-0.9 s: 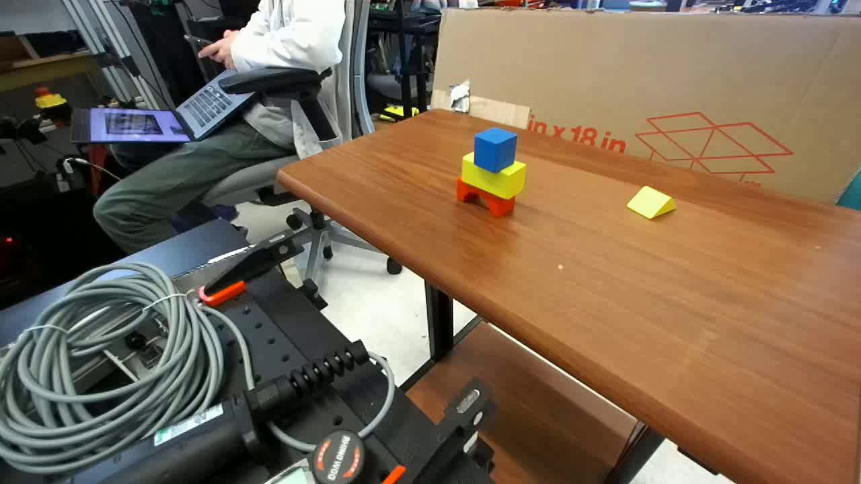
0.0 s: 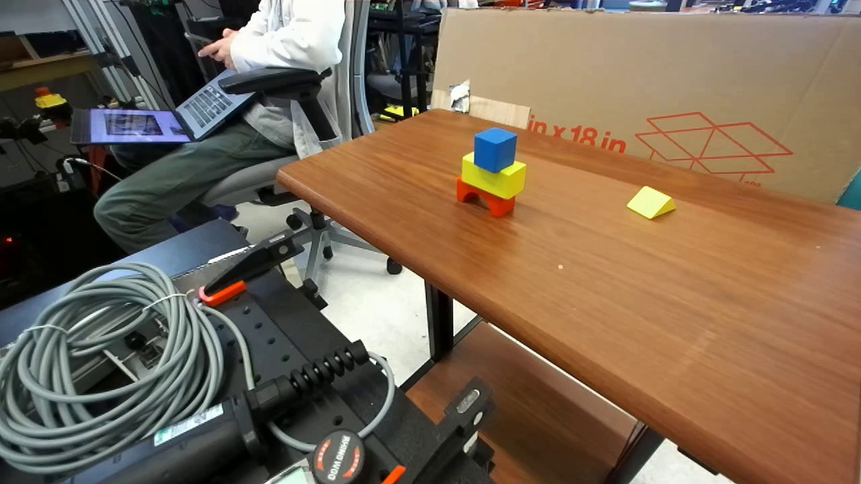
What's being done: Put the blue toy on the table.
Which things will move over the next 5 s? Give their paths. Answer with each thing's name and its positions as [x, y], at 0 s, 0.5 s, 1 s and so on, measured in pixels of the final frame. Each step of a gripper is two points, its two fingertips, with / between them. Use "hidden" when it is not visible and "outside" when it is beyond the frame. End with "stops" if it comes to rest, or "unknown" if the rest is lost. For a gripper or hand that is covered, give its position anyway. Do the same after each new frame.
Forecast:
blue cube: [495, 149] [495, 149] [495, 149] [495, 149] [495, 149] [495, 149] [496, 149] [500, 150] [498, 148] [453, 115] [390, 111]
robot gripper: outside outside outside outside [409, 74]/[499, 87] [430, 92]/[517, 109] [463, 119]/[540, 141] [482, 138]/[520, 148] [485, 137]/[515, 146] [439, 104]/[468, 111] [378, 99]/[404, 107]

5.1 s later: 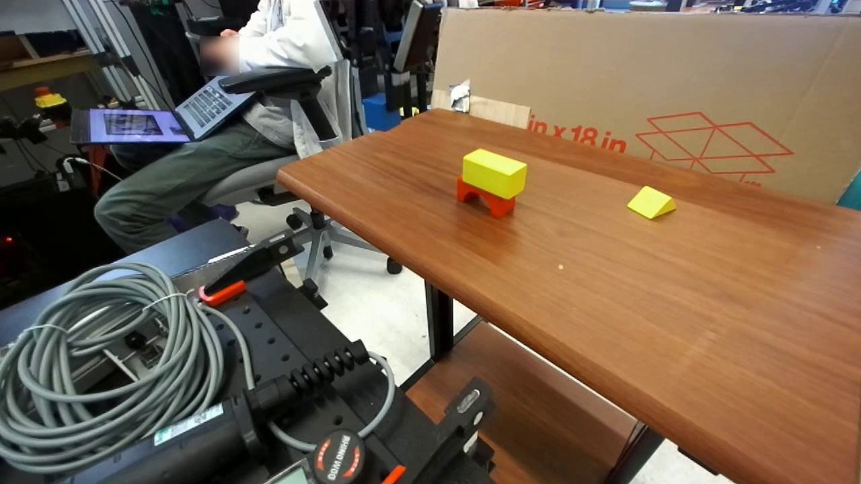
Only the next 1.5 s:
blue cube: [381, 112] [372, 149] [381, 163] [382, 164]
robot gripper: [370, 100]/[396, 108] [361, 137]/[384, 147] [366, 152]/[394, 159] [357, 115]/[412, 124]

